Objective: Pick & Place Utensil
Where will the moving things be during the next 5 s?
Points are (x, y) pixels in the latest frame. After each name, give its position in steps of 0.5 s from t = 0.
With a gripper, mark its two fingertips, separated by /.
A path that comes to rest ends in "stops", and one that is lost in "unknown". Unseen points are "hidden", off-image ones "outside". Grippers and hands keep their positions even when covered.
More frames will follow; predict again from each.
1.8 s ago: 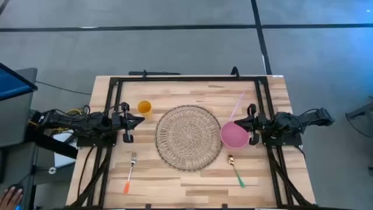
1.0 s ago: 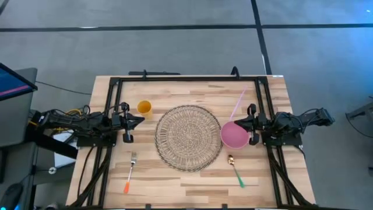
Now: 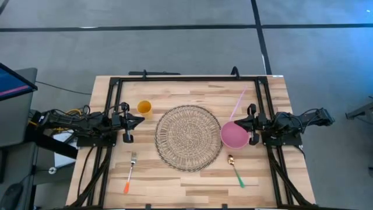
robot's right gripper: (234, 122)/(234, 122) (234, 122)/(234, 122) (234, 122)/(234, 122) (234, 122)/(234, 122) (234, 122)/(234, 122) (234, 122)/(234, 122) (234, 122)/(234, 122) (234, 122)/(234, 122) (235, 122)/(235, 122) (236, 119)/(236, 119) (235, 120)/(234, 115)

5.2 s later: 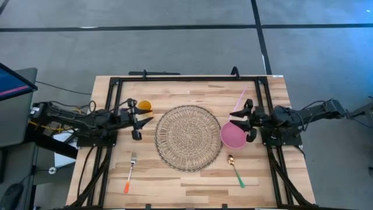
pink bowl: (235, 135) (235, 135) (235, 135) (235, 135) (235, 134) (229, 134) (214, 133) (196, 136) (191, 142) (192, 144) (192, 145)
robot's left gripper: (153, 111)/(154, 117) (170, 115)/(172, 123) stops
robot's right gripper: (230, 121)/(230, 115) (220, 130)/(221, 125) (222, 145)/(224, 140) (223, 145)/(225, 141) (226, 146)/(227, 145) (223, 146)/(224, 146) (210, 144)/(210, 144) (194, 150)/(194, 150) (191, 156)/(191, 156) (193, 161)/(193, 159) (193, 162)/(193, 158)

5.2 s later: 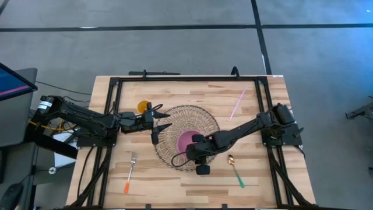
robot's right gripper: (193, 162)/(193, 158) (192, 160)/(192, 157) (197, 158)/(196, 155) (204, 157)/(203, 153) (211, 156)/(210, 152) (224, 155)/(225, 151) (236, 156)/(237, 153) (234, 174)/(236, 171) stops

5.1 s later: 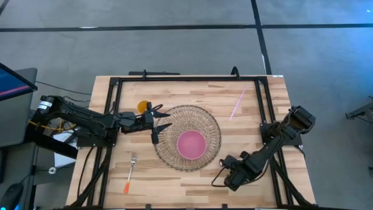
green-handled spoon: (233, 172) (220, 171) (207, 153) (203, 153) (198, 152) stops
robot's right gripper: (234, 172)/(234, 172) (221, 171)/(222, 171) (208, 155)/(208, 155) (201, 155)/(201, 155) (199, 155)/(199, 155) (195, 151)/(196, 151) (195, 150)/(195, 150) (194, 149)/(195, 148) (194, 149)/(195, 147) (193, 145)/(194, 144) (200, 129)/(201, 127)

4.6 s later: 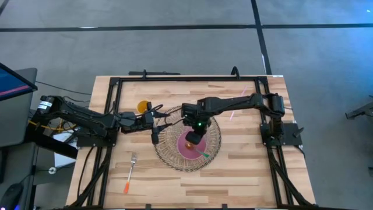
orange-handled fork: (130, 173) (130, 173) (130, 173) (130, 173) (130, 173) (130, 173) (130, 173) (130, 173) (130, 173) hidden (144, 168)
robot's left gripper: (171, 116)/(172, 123) (171, 116)/(172, 124) (171, 116)/(172, 124) (172, 117)/(173, 123) (183, 129)/(184, 135) (180, 134)/(182, 140) (155, 143)/(158, 147) (135, 162)/(140, 164) (129, 169)/(134, 171) (129, 170)/(133, 173) (145, 167)/(145, 167)
robot's right gripper: (194, 143)/(195, 142) (200, 128)/(201, 125) (210, 122)/(211, 119) (205, 126)/(205, 124) (205, 114)/(205, 112) (204, 113)/(204, 110) (204, 113)/(204, 110) (204, 113)/(204, 111) (203, 106)/(204, 104) (204, 100)/(204, 97) (203, 99)/(204, 97)

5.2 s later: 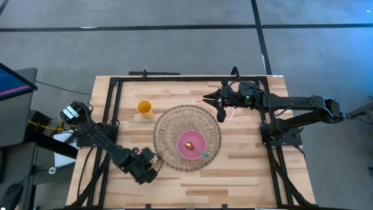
orange-handled fork: (144, 168) (164, 165) (174, 151) (183, 148) (186, 151) stops
robot's left gripper: (151, 165)/(151, 166) (168, 164)/(168, 164) (179, 149)/(179, 149) (188, 149)/(188, 149) (189, 149)/(189, 149) (183, 151)/(184, 151) (183, 150)/(185, 150) (184, 149)/(186, 149) (192, 146)/(193, 146) (193, 133)/(194, 133) (176, 121)/(177, 122)

